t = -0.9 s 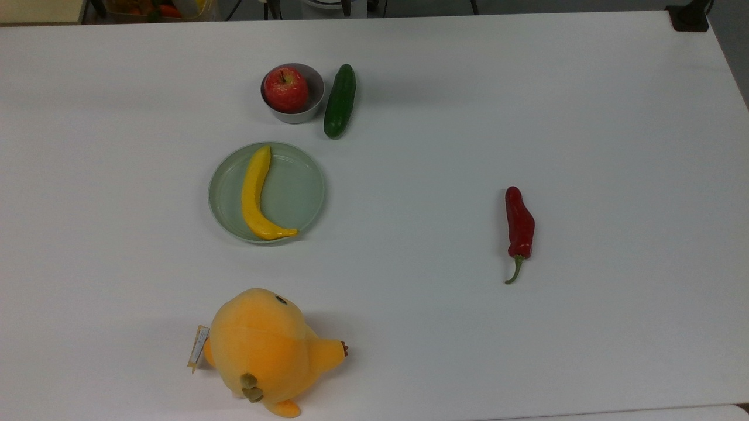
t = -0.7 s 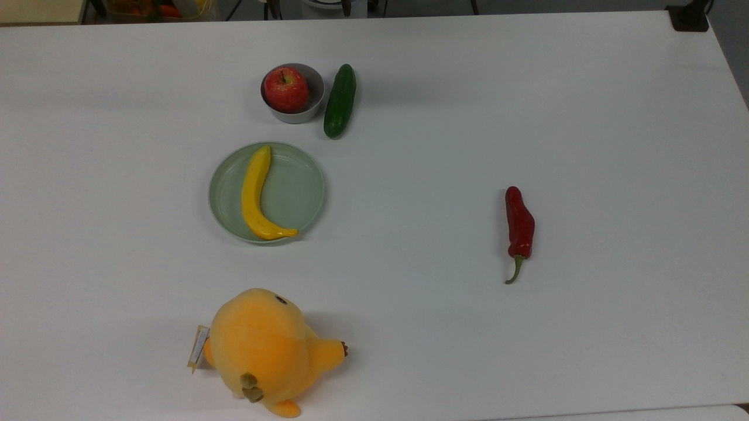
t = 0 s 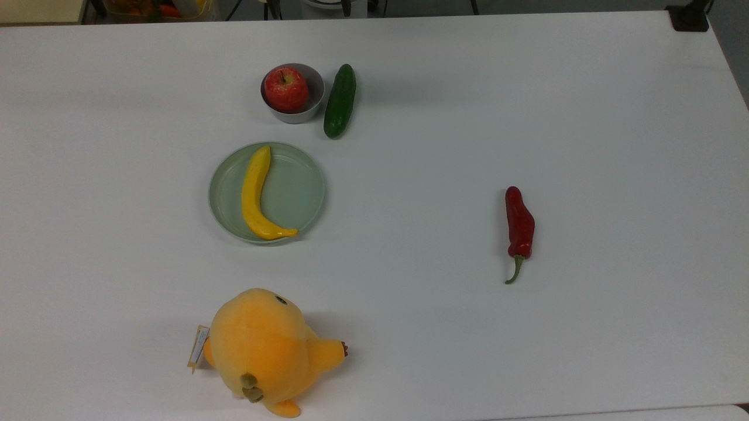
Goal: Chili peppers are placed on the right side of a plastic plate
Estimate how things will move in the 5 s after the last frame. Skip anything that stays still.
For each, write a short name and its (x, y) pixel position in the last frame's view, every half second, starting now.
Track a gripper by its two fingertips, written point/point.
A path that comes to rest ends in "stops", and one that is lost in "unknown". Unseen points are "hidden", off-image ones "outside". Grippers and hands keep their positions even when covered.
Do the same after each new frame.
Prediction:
red chili pepper: (520, 228) (520, 228) (520, 228) (520, 228) (520, 228) (520, 228) (520, 228) (520, 228) (514, 231) (513, 223) (512, 187)
gripper: (279, 14)/(343, 12) (279, 15)/(343, 13) (294, 21)/(360, 17) (388, 61)/(457, 51) (468, 135)/(531, 129) (492, 182)/(548, 179) (496, 204)/(548, 203) (494, 217)/(540, 217) (507, 221)/(526, 221) (509, 222)/(527, 222) (508, 188)/(530, 189)

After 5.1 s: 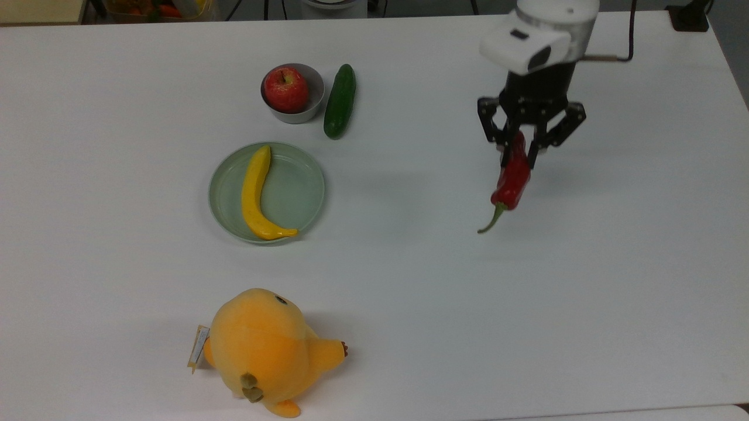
red chili pepper: (511, 177) (467, 109) (307, 102) (192, 133) (136, 183) (154, 203) (178, 213) stops
gripper: (506, 167)/(528, 168) (459, 95)/(483, 96) (301, 85)/(325, 83) (163, 115)/(187, 114) (121, 169)/(143, 167) (144, 193)/(163, 190) (166, 202)/(189, 197) (139, 175)/(196, 170) (169, 57)/(233, 61) (248, 3)/(313, 5) (258, 11)/(323, 9)

